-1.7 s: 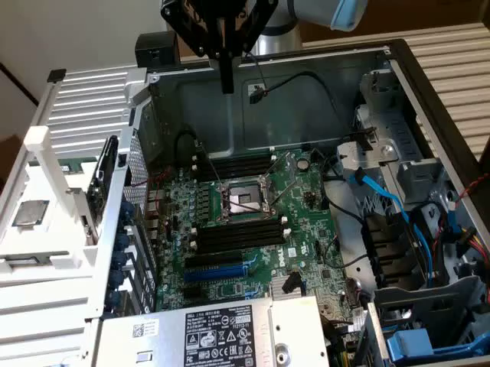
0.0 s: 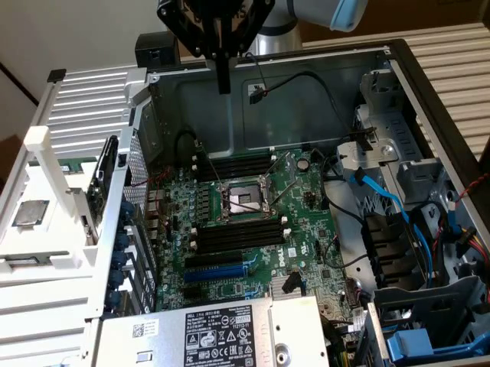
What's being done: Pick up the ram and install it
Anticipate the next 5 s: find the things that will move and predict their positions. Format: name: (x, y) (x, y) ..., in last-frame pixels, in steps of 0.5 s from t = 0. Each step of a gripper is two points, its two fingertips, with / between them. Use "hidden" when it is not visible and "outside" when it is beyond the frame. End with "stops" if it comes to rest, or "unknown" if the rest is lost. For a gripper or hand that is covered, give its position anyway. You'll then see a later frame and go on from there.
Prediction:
black robot gripper: (225, 94)/(225, 91) (204, 97)/(204, 94) (183, 99)/(184, 96) (162, 102)/(163, 99) (140, 105)/(142, 101) (120, 107)/(122, 104) (100, 110)/(102, 106) (81, 112)/(83, 108) (58, 115)/(61, 111) (35, 118)/(39, 114) (17, 121)/(21, 116)

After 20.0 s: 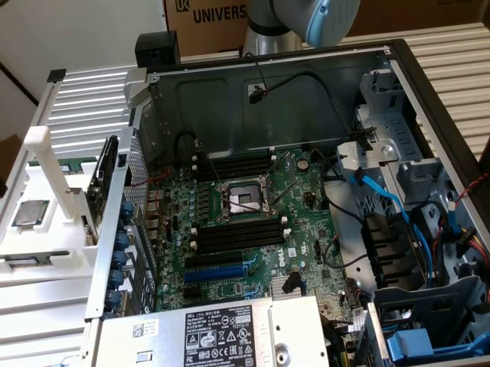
black robot gripper: (0, 196)/(2, 191) (5, 206)/(8, 200) (10, 213)/(13, 207) (15, 218)/(18, 212) (16, 226)/(23, 216) (18, 233)/(26, 220) (21, 239)/(29, 227) (24, 246)/(31, 233) (26, 252)/(34, 239) (29, 258)/(36, 245) (31, 260)/(37, 247)

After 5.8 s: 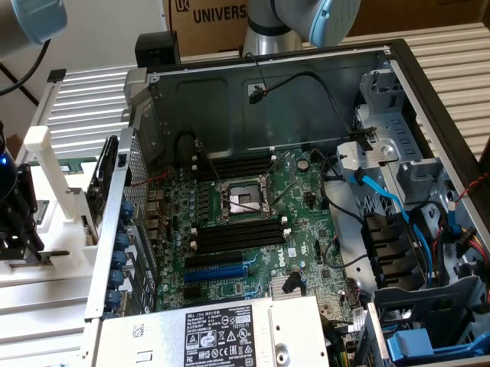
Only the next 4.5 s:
green RAM stick: (25, 260) (25, 260) (25, 257) (24, 251) (17, 237) (10, 220) (3, 203) (3, 185) (5, 166) (10, 151)
black robot gripper: (33, 262)/(38, 250) (35, 261)/(38, 254) (33, 256)/(35, 251) (29, 249)/(31, 245) (20, 235)/(23, 230) (11, 218)/(13, 213) (2, 200)/(4, 196) (2, 183)/(4, 178) (6, 164)/(9, 160) (12, 149)/(15, 145)

